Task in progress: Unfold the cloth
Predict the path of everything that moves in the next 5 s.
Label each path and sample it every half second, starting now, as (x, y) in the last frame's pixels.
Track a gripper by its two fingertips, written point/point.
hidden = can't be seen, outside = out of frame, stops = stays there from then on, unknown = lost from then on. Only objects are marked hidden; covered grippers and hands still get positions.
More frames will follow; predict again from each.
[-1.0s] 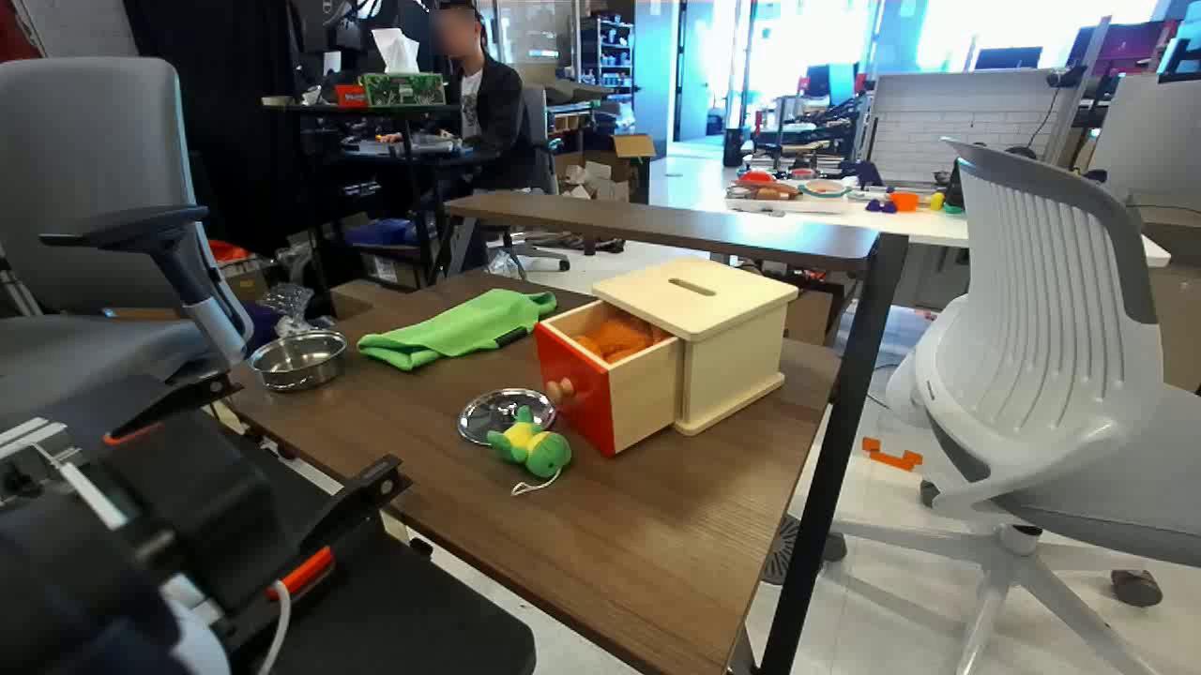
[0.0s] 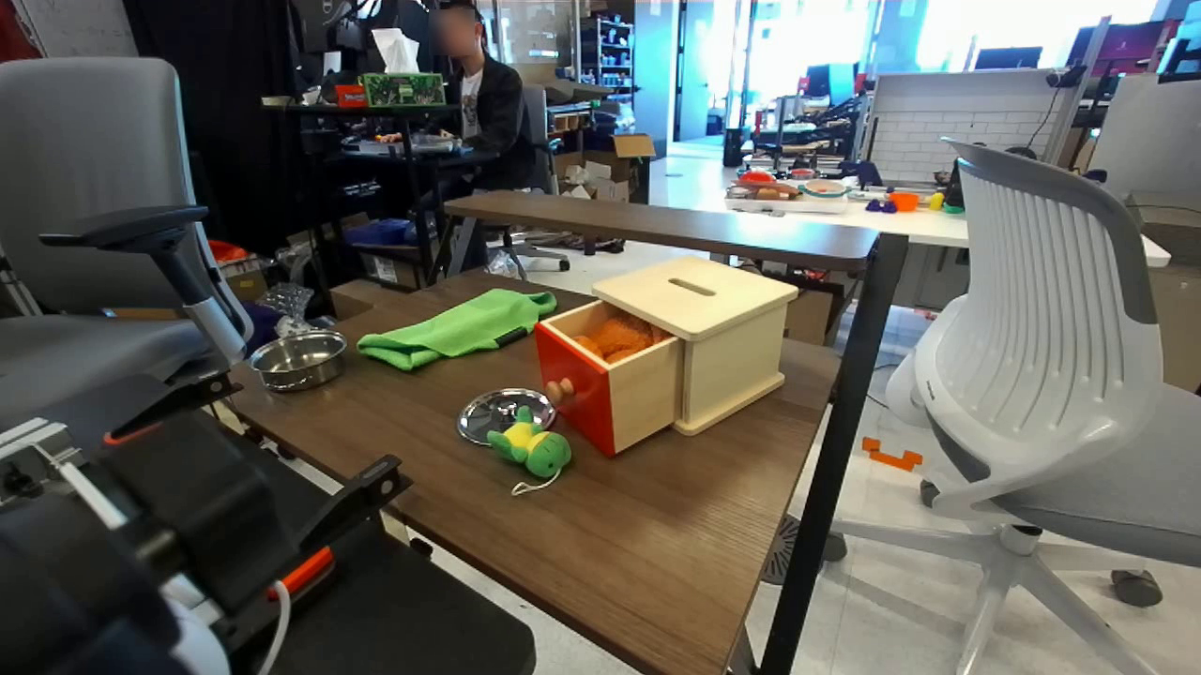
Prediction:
gripper: outside outside outside (409, 82)/(366, 110) (483, 201)/(434, 208) (522, 278)/(468, 279) (507, 319)/(452, 317) (515, 328)/(460, 327) (510, 333)/(461, 325) (525, 342)/(476, 333) (531, 351)/(493, 345)

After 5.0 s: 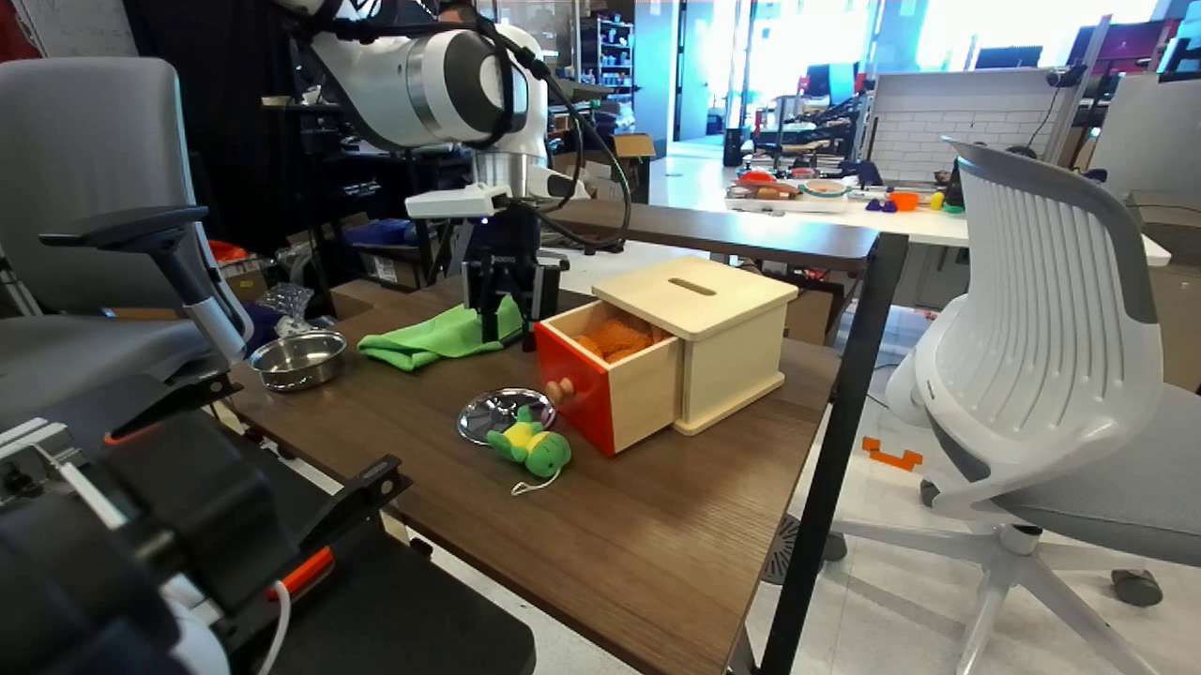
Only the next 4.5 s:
green cloth: (460, 330) (471, 334) (483, 339) (479, 336) (472, 331) (466, 327) (458, 330) (451, 334) (454, 338) (458, 341)
gripper: (531, 351)/(493, 345) (530, 351)/(519, 349) (542, 344)/(539, 344) (534, 316)/(530, 316) (481, 278)/(477, 280) (438, 256)/(434, 258) (407, 273)/(402, 273) (406, 288)/(401, 289) (419, 305)/(395, 308) (438, 284)/(379, 292)

